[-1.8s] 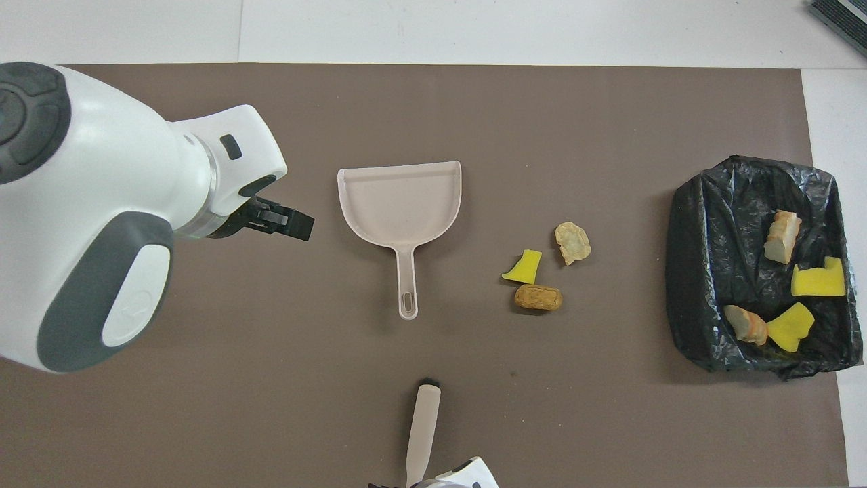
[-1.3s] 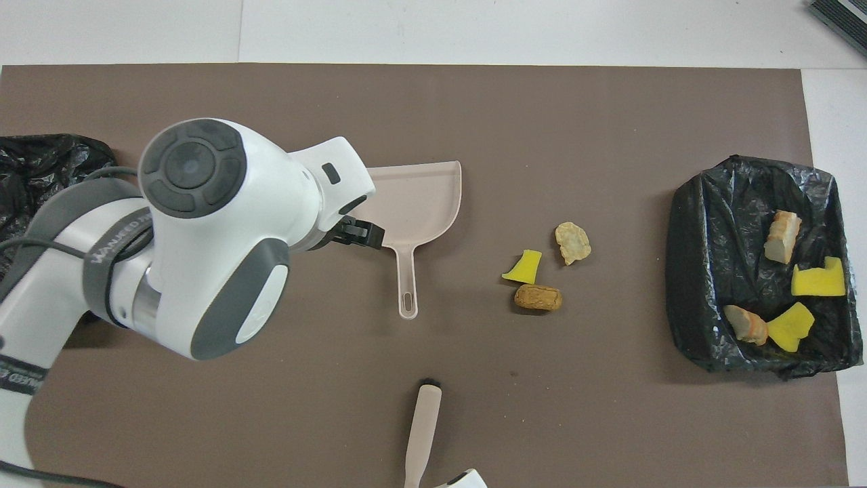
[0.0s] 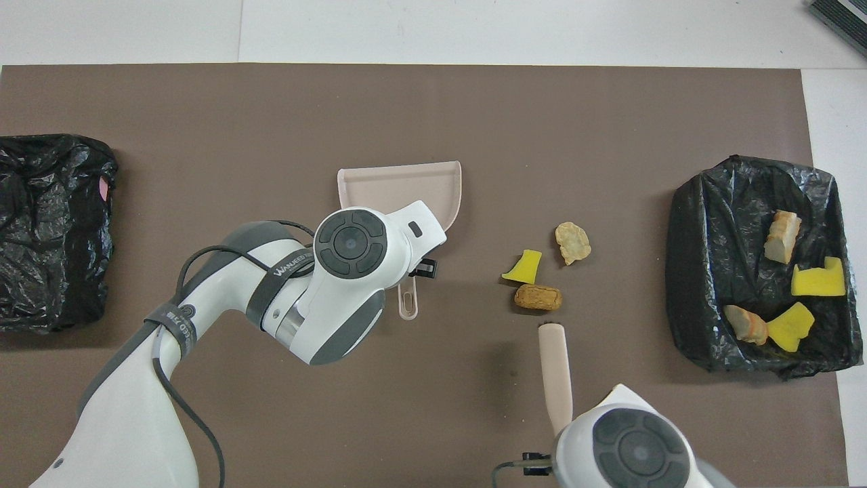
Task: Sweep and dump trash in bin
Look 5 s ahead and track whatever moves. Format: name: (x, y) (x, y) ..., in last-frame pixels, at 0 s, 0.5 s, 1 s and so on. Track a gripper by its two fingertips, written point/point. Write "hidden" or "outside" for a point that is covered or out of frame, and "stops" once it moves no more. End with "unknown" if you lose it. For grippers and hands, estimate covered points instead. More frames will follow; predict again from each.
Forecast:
beige dustpan: (401, 221) (401, 221) (418, 221) (406, 228) (394, 248) (400, 269) (407, 288) (410, 293) (402, 298) stops
beige hand brush: (559, 411) (652, 323) (654, 279) (617, 289) (578, 308) (580, 316) (577, 325) (507, 333) (466, 338) (475, 326) (473, 318)
yellow sponge scrap: (524, 267) (524, 267) (524, 267) (521, 269) (510, 273) (508, 274) (502, 274) (450, 274) (409, 271) stops
pale bread piece: (572, 243) (572, 243) (572, 243) (559, 247) (535, 254) (532, 255) (527, 255) (481, 257) (447, 257) (441, 264) (435, 270)
brown bread piece: (538, 297) (538, 297) (538, 297) (538, 297) (535, 298) (534, 298) (528, 299) (474, 302) (433, 309) stops
robot's left gripper: (419, 265)/(375, 257) (417, 269)/(389, 263) (408, 266)/(391, 261) (373, 270)/(359, 260) (344, 278)/(337, 261) (348, 291)/(347, 273) (349, 301)/(347, 283) (347, 313)/(344, 295) (344, 317)/(340, 300) stops
robot's right gripper: (573, 466)/(556, 465) (680, 369)/(664, 373) (686, 309)/(672, 315) (643, 324)/(629, 329) (592, 346)/(578, 349) (624, 345)/(609, 344) (590, 361)/(576, 361) (515, 372)/(501, 372) (470, 381)/(456, 380) (556, 342)/(541, 344) (519, 334)/(507, 339)

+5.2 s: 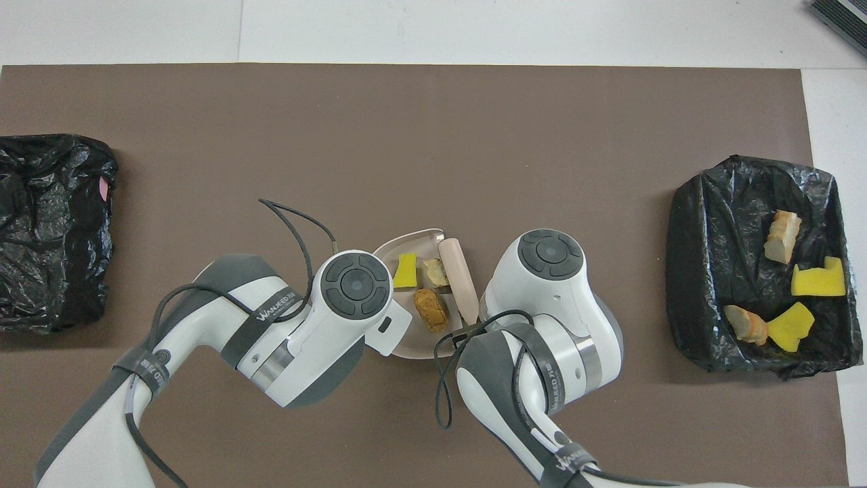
beige dustpan: (400, 298) (394, 295) (374, 284) (328, 264) (215, 220) (117, 201) (30, 193) (5, 208) hidden hidden hidden
beige hand brush: (473, 316) (465, 331) (473, 350) (464, 373) (419, 403) (415, 412) (415, 418) stops
yellow sponge scrap: (405, 271) (384, 272) (363, 260) (317, 239) (208, 193) (105, 174) (17, 162) hidden hidden hidden hidden
pale bread piece: (433, 272) (412, 280) (392, 266) (349, 246) (242, 204) (141, 187) (47, 180) hidden hidden hidden hidden
brown bread piece: (429, 308) (419, 313) (398, 302) (353, 286) (244, 254) (145, 241) (50, 238) hidden hidden hidden hidden
robot's left gripper: (340, 317)/(337, 300) (340, 317)/(337, 300) (327, 310)/(324, 292) (267, 281)/(265, 262) (132, 236)/(131, 215) (13, 225)/(9, 203) outside outside outside outside outside
robot's right gripper: (491, 348)/(479, 352) (486, 359)/(472, 361) (516, 387)/(500, 385) (473, 430)/(456, 431) (429, 454)/(413, 455) (425, 464)/(410, 465) (427, 461)/(412, 462) (426, 462)/(411, 463) (438, 454)/(396, 456) (448, 399)/(396, 399) (499, 328)/(447, 323)

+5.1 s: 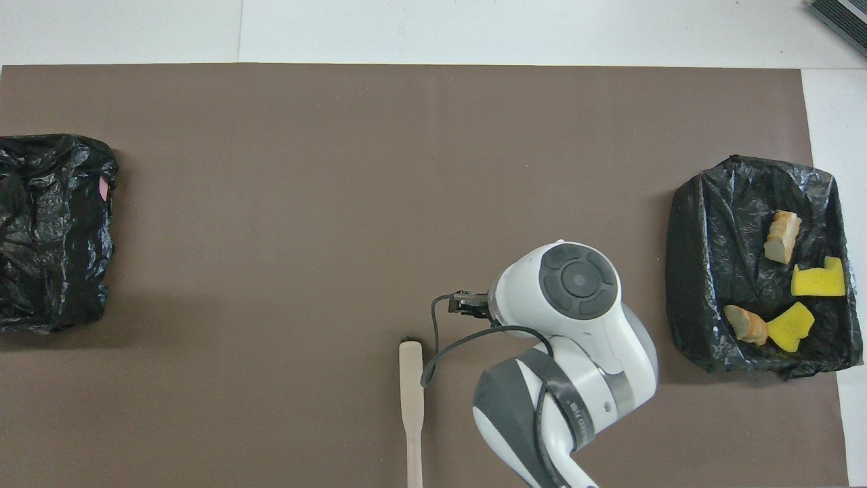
beige dustpan: hidden hidden hidden hidden (11, 213) (125, 212) (228, 214) (314, 221) (362, 213) (406, 206) (411, 214)
robot's left gripper: outside outside outside outside outside (24, 230)/(19, 208) (164, 252)/(152, 235) (274, 270)/(258, 260) (361, 258)/(342, 254) (412, 250)/(394, 251) (420, 259)/(402, 259)
robot's right gripper: (517, 316)/(464, 309) (600, 276)/(543, 269) (720, 275)/(653, 271) (813, 257)/(738, 250) outside/(799, 258) outside/(790, 250) outside/(802, 236) stops

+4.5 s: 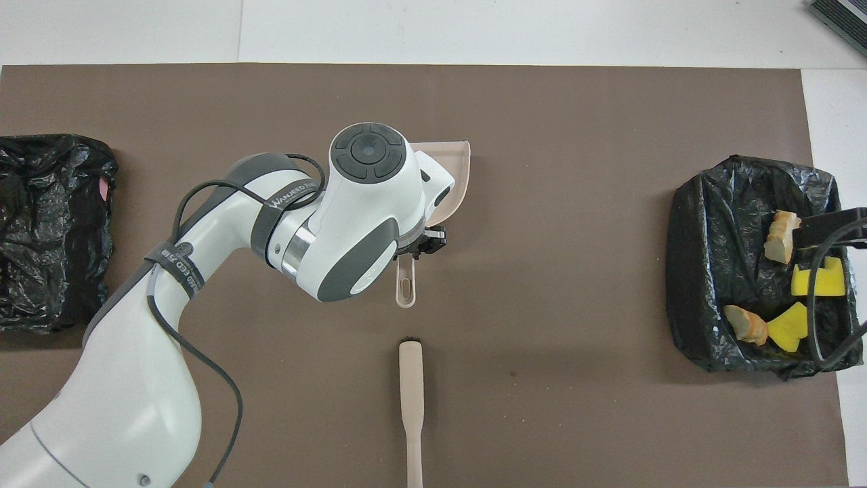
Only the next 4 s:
robot's left gripper: (413, 251)/(395, 251) (420, 259)/(402, 259) (435, 250)/(391, 248) (383, 223)/(328, 214) (268, 216)/(206, 202) (150, 238)/(76, 221) (104, 244)/(23, 228) (97, 242)/(15, 227) (82, 243)/(0, 230)
robot's right gripper: outside/(800, 237) outside/(800, 237) outside/(798, 237) outside/(793, 239) (866, 249)/(786, 250) (866, 256)/(786, 256) stops

